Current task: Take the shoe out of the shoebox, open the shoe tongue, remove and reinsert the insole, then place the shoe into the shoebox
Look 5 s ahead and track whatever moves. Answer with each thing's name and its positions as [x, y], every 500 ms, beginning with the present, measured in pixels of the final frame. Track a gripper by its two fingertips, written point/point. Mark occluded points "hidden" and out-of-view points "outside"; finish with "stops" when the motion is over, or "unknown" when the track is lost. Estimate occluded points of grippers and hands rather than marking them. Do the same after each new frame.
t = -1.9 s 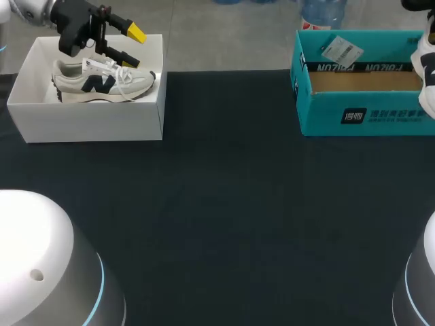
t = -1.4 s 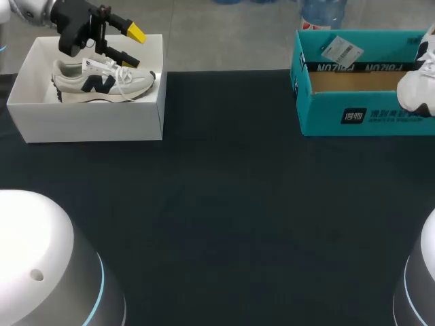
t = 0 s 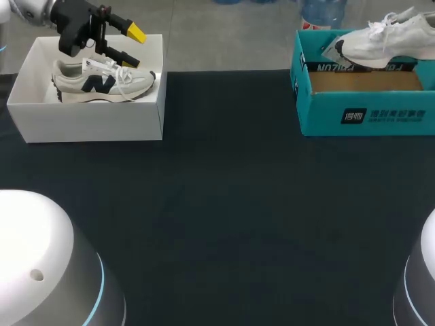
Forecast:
white sneaker: [392, 41] [391, 43] [389, 47] [388, 56] [386, 69] [383, 82] [382, 93] [383, 100] stops
robot's right gripper: outside outside outside outside outside [434, 75]/outside [429, 98]/[434, 97] [425, 103]/[434, 102] [413, 80]/outside [412, 57]/outside [409, 58]/outside

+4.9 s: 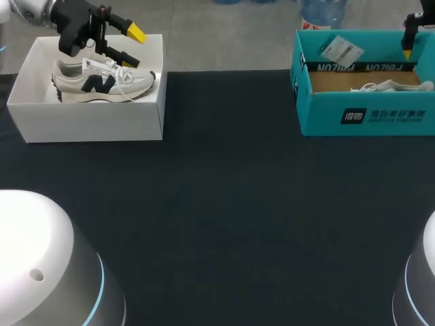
robot's left gripper: [144, 41]/[139, 64] [144, 41]/[139, 64] [144, 41]/[139, 64] [141, 38]/[133, 59] [117, 33]/[100, 49] [88, 39]/[64, 44] [69, 45]/[40, 44] [69, 45]/[40, 44] [69, 44]/[39, 42] [71, 54]/[41, 51] [64, 56]/[50, 55]
robot's right gripper: [409, 58]/outside [403, 66]/outside [378, 83]/[413, 77] [381, 87]/[416, 81] stops

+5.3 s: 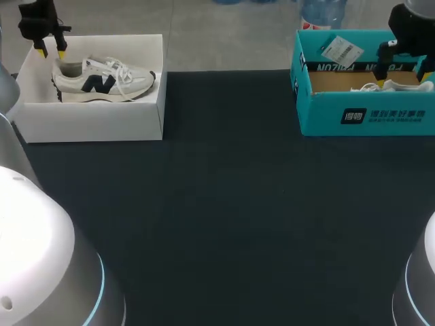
white sneaker with black N logo: [102, 81] [102, 81] [102, 81] [101, 80] [101, 76] [96, 61] [87, 40] [82, 23] [81, 22] [91, 17] [103, 29]
robot's left gripper: [61, 58]/[47, 57] [63, 68]/[52, 67] [63, 76]/[52, 75] [63, 82]/[50, 81] [60, 81]/[56, 80] [53, 65]/[48, 64] [42, 45]/[36, 45] [34, 28]/[29, 28] [34, 28]/[28, 27] [43, 23]/[38, 23] [52, 33]/[45, 32]

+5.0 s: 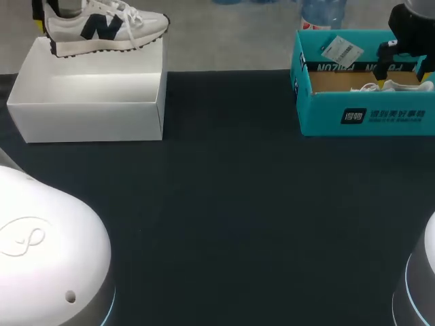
white sneaker with black N logo: [103, 29] [116, 45] [132, 62] [148, 81] [171, 103] [175, 106] [181, 118] [200, 140] [223, 160] [234, 166] [232, 181]
robot's left gripper: [52, 33]/[45, 32] [62, 50]/[55, 49] [75, 67]/[68, 66] [89, 86]/[82, 85] [111, 105]/[104, 104] [113, 108]/[106, 107] [118, 121]/[111, 120] [135, 147]/[128, 147] [156, 164]/[149, 163] [168, 170]/[161, 169] [171, 185]/[164, 184]

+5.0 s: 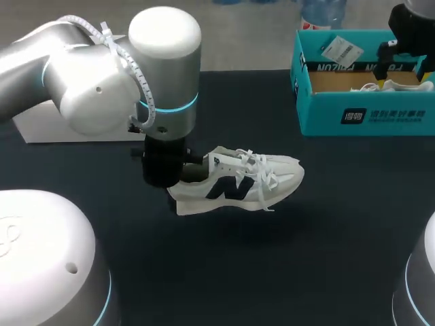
white sneaker with black N logo: [232, 181] [236, 198] [237, 204] stops
robot's left gripper: [171, 185]/[164, 184] [176, 199]/[170, 198] [178, 207]/[172, 206] [187, 206]/[164, 203] [195, 192]/[159, 190] [182, 170]/[144, 175] [168, 164]/[129, 172] [163, 162]/[126, 174] [144, 149]/[114, 173] [133, 144]/[106, 173] [127, 148]/[107, 180]

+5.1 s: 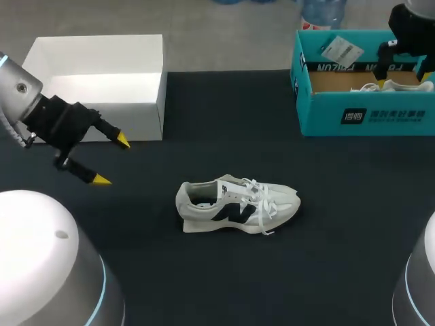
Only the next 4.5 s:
robot's left gripper: [126, 150]/[109, 182] [123, 164]/[115, 195] [124, 167]/[117, 197] [117, 174]/[109, 202] [120, 177]/[113, 204] [120, 177]/[113, 204] [133, 185]/[127, 213] [161, 196]/[158, 225] [181, 195]/[181, 223] [190, 195]/[192, 223]

